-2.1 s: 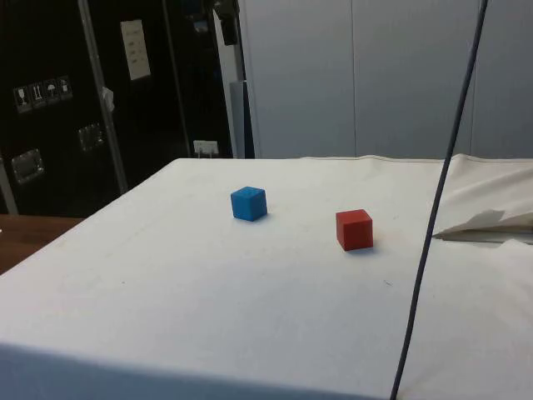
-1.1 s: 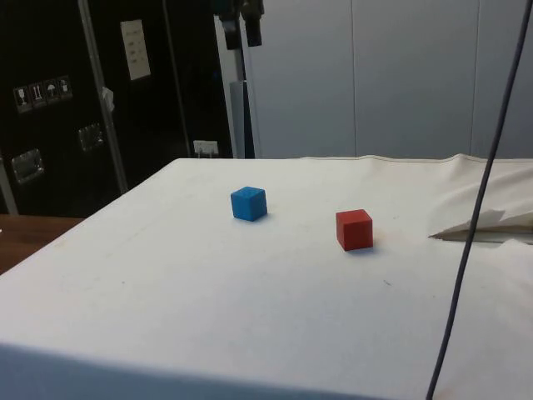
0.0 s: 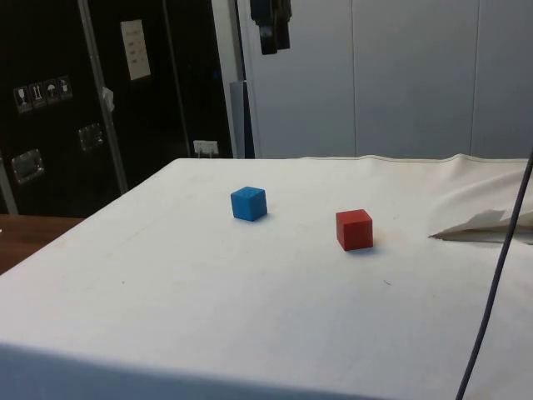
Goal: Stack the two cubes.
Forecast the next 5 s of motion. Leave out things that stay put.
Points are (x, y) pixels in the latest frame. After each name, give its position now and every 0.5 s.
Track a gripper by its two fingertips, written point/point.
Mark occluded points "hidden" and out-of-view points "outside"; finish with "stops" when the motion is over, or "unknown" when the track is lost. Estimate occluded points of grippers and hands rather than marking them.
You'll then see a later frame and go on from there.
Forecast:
black robot gripper: (269, 53)/(283, 47) (282, 64)/(293, 56) (296, 76)/(303, 64) (306, 93)/(310, 80) (317, 111)/(317, 96) (327, 130)/(324, 114) (338, 152)/(330, 134) (343, 178)/(332, 158) (354, 198)/(339, 175) (360, 213)/(343, 190) (365, 224)/(346, 201)

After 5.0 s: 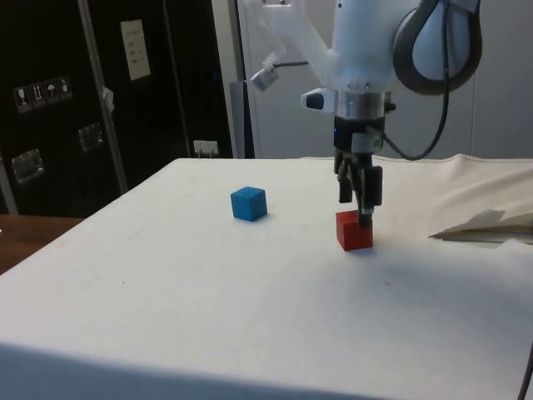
red cube: (355, 230) (355, 230) (355, 230) (353, 228) (350, 223) (344, 212) (331, 202) (315, 189) (300, 176) (284, 162) (267, 153)
black robot gripper: (365, 224)/(346, 201) (367, 234)/(346, 210) (369, 240)/(348, 217) (366, 242)/(348, 220) (362, 236)/(345, 217) (356, 224)/(340, 206) (342, 214)/(328, 196) (326, 201)/(313, 184) (309, 188)/(298, 172) (292, 175)/(282, 159) (276, 165)/(266, 150)

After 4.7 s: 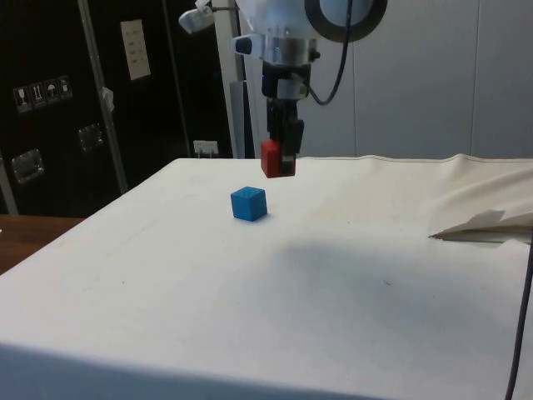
red cube: (278, 158) (260, 149) (243, 143) (238, 143) (235, 143) (238, 144) (240, 149) (241, 153) (244, 158) (247, 166) (248, 173)
black robot gripper: (286, 171)/(277, 155) (269, 162)/(259, 147) (251, 155)/(242, 140) (244, 155)/(238, 140) (240, 155)/(235, 141) (244, 155)/(238, 142) (246, 159)/(240, 146) (247, 163)/(241, 150) (249, 169)/(243, 155) (251, 177)/(246, 163) (252, 184)/(247, 170)

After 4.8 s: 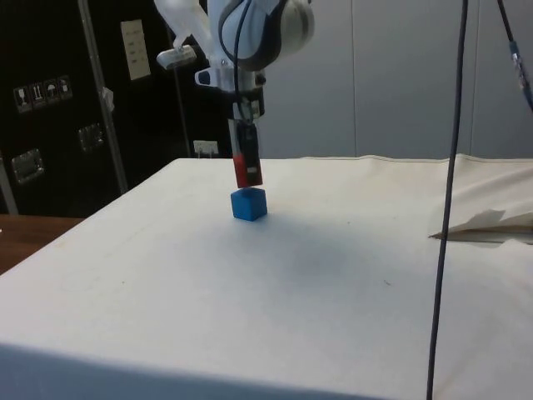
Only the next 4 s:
black robot gripper: (252, 182)/(247, 168) (252, 187)/(247, 173) (252, 191)/(247, 177) (252, 191)/(247, 176) (251, 190)/(246, 174) (250, 187)/(246, 171) (246, 177)/(242, 161) (241, 165)/(238, 150) (237, 156)/(234, 141)

